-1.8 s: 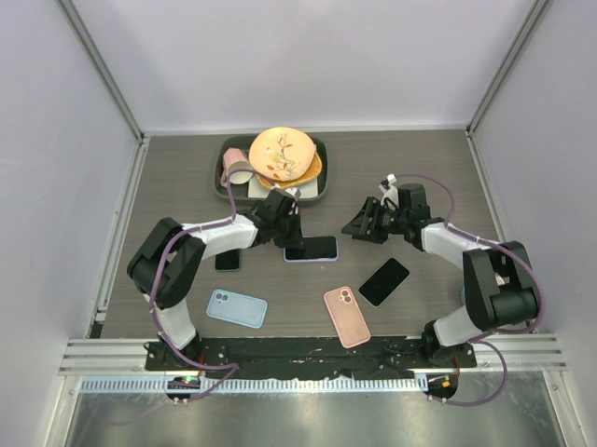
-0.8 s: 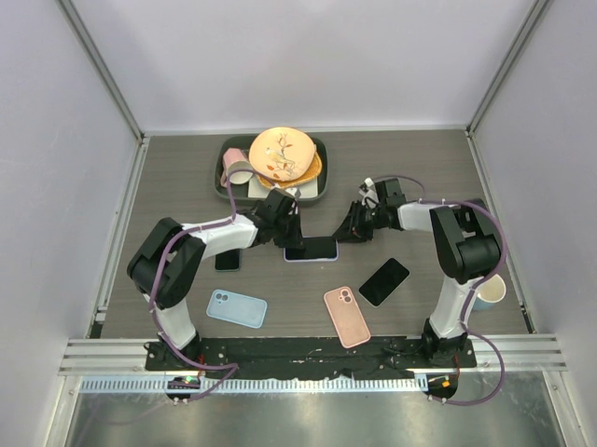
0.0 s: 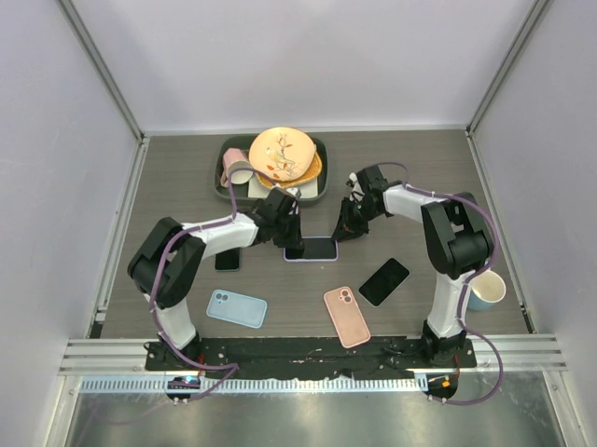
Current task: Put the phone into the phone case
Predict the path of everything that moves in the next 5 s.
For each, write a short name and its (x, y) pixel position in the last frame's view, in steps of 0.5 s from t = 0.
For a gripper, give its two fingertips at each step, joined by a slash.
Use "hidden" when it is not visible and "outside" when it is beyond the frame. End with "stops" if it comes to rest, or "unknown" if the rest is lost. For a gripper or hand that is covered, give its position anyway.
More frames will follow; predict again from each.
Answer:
phone in lavender case: (311, 249) (311, 249) (311, 249) (311, 249) (307, 248) (305, 251) (307, 246) (345, 229) stops
robot's left gripper: (302, 246)/(302, 246) (301, 246)/(302, 246) (298, 245)/(305, 245) (267, 240)/(283, 236) (268, 254)/(283, 248) (269, 252)/(283, 246) (281, 241)/(288, 238) (320, 231)/(326, 229) (315, 232)/(326, 230) (296, 246)/(309, 248) (305, 259)/(317, 265)
robot's right gripper: (334, 243)/(338, 244) (335, 239)/(338, 239) (330, 237)/(345, 235) (332, 251)/(347, 253) (330, 255)/(335, 256) (331, 255)/(334, 256) (332, 251)/(335, 253) (371, 223)/(374, 225) (371, 223)/(383, 230) (360, 214)/(378, 222) (357, 213)/(373, 219)

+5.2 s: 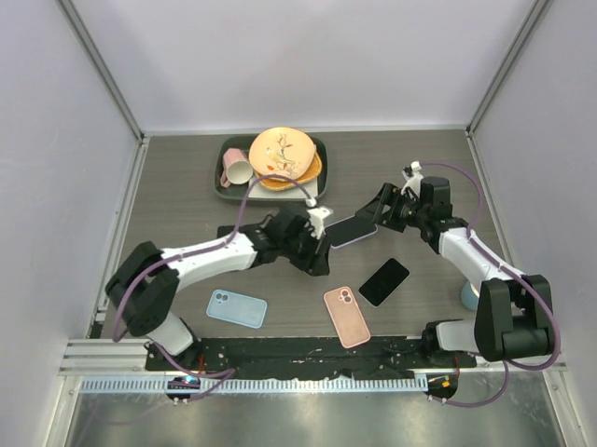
pink phone case: (347, 317) (347, 317) (352, 312) (325, 282) (298, 262) stops
black phone: (384, 282) (384, 282) (384, 282) (384, 278) (383, 272) (383, 272) (383, 272) (382, 272) (372, 271) (344, 274) (344, 274)
robot's left gripper: (316, 264)/(329, 272) (325, 282)/(335, 293) (331, 288)/(332, 288) (284, 257)/(284, 257) (271, 259)/(272, 259) (255, 253)/(285, 254) (281, 255)/(308, 259) (299, 254)/(324, 262) (292, 245)/(317, 253) (297, 246)/(322, 254) (334, 254)/(350, 259)
robot's right gripper: (358, 213)/(374, 219) (359, 218)/(376, 225) (360, 218)/(377, 225) (360, 220)/(378, 227) (361, 222)/(379, 230) (361, 223)/(379, 230) (370, 230)/(390, 239) (390, 248)/(413, 261) (373, 247)/(394, 256) (358, 231)/(381, 239) (361, 262)/(379, 272)

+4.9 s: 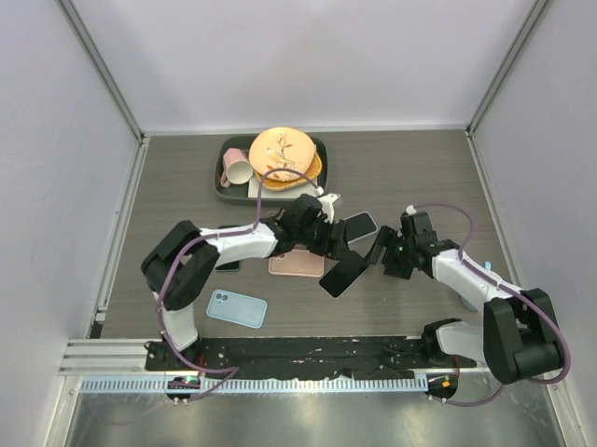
black phone: (344, 274) (344, 273) (355, 269) (360, 267) (360, 267) (361, 267) (358, 263) (356, 260) (350, 256) (334, 245) (299, 234)
robot's left gripper: (333, 250)/(351, 255) (334, 265)/(347, 268) (355, 278)/(366, 281) (339, 254)/(353, 258) (332, 252)/(345, 254) (337, 255)/(348, 256) (336, 251)/(346, 251) (353, 263)/(357, 263) (352, 264)/(353, 263) (330, 247)/(331, 247) (296, 241)/(296, 240)
robot's right gripper: (364, 260)/(384, 271) (349, 254)/(358, 263) (344, 231)/(353, 239) (376, 230)/(386, 238) (382, 258)/(393, 267) (379, 264)/(390, 273) (375, 258)/(383, 268) (372, 257)/(379, 267) (371, 257)/(379, 267) (369, 237)/(378, 247) (326, 231)/(334, 237)

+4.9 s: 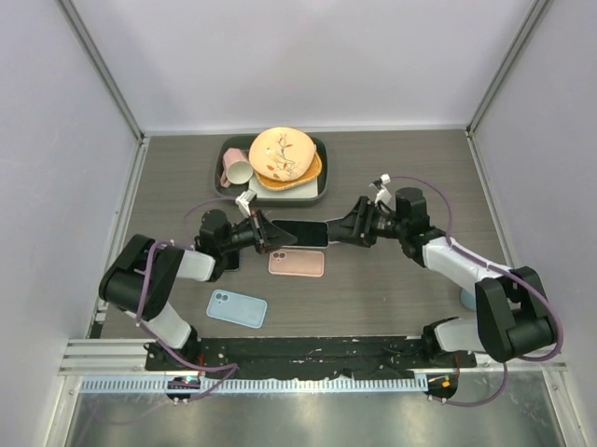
black phone: (299, 234) (299, 238) (297, 232) (294, 235) (297, 242) (303, 244) (305, 246) (305, 253) (300, 256) stops
robot's left gripper: (297, 240)/(297, 239) (295, 244)/(295, 243) (293, 239)/(293, 238) (296, 241)/(296, 236) (283, 241)/(292, 233) (242, 241)/(260, 234) (239, 244)/(259, 241) (246, 249)/(265, 246) (252, 246)/(270, 244) (252, 252)/(269, 251) (253, 252)/(269, 250)
robot's right gripper: (329, 230)/(338, 237) (319, 234)/(326, 239) (316, 234)/(316, 235) (314, 237)/(314, 237) (315, 241)/(316, 242) (321, 243)/(322, 244) (322, 243)/(323, 244) (323, 253)/(324, 254) (317, 256)/(318, 257) stops

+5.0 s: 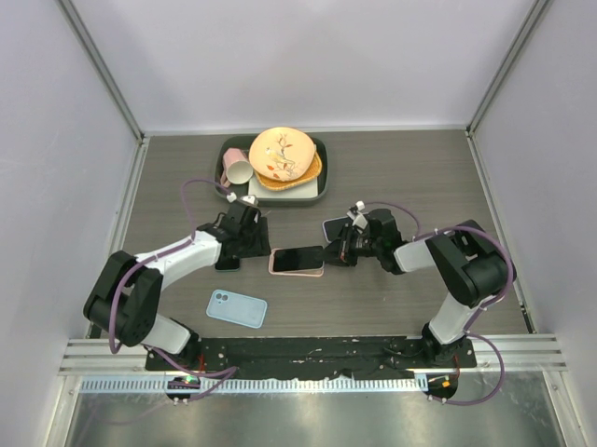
robot's left gripper: (253, 252)/(269, 250) (260, 256)/(272, 254) (268, 256)/(276, 254) (268, 256)/(277, 253) (261, 245)/(274, 244) (267, 244)/(278, 243) (280, 260)/(289, 260) (284, 258)/(293, 258) stops
robot's right gripper: (316, 259)/(317, 260) (314, 259)/(315, 259) (310, 260)/(311, 261) (310, 262)/(311, 263) (308, 260)/(310, 261) (308, 260)/(310, 262) (306, 259)/(310, 261) (306, 259)/(314, 260) (320, 258)/(329, 256) (323, 256)/(331, 256) (311, 265)/(318, 265)

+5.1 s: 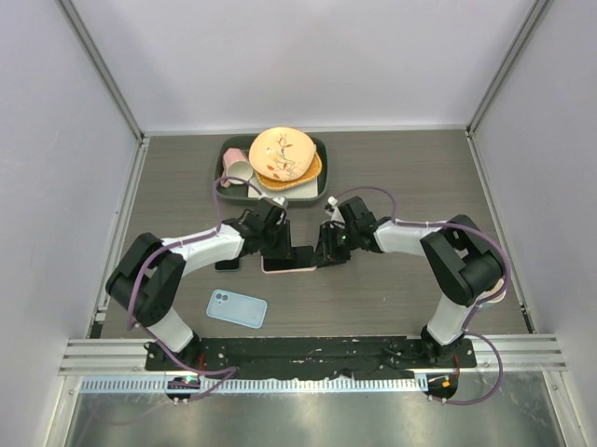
robot's left gripper: (287, 256)/(293, 256) (288, 256)/(293, 256) (288, 255)/(294, 255) (290, 255)/(295, 255) (291, 254)/(296, 254) (291, 254)/(296, 254) (292, 253)/(297, 253) (298, 251)/(302, 251) (303, 250)/(306, 250) (293, 250)/(298, 250) (253, 252)/(272, 248)
robot's right gripper: (311, 264)/(317, 265) (311, 265)/(316, 266) (312, 267)/(317, 266) (313, 264)/(317, 262) (308, 248)/(319, 247) (310, 254)/(315, 254) (312, 254)/(315, 255) (312, 257)/(315, 257) (312, 257)/(315, 256) (313, 247)/(314, 247) (323, 239)/(329, 239)

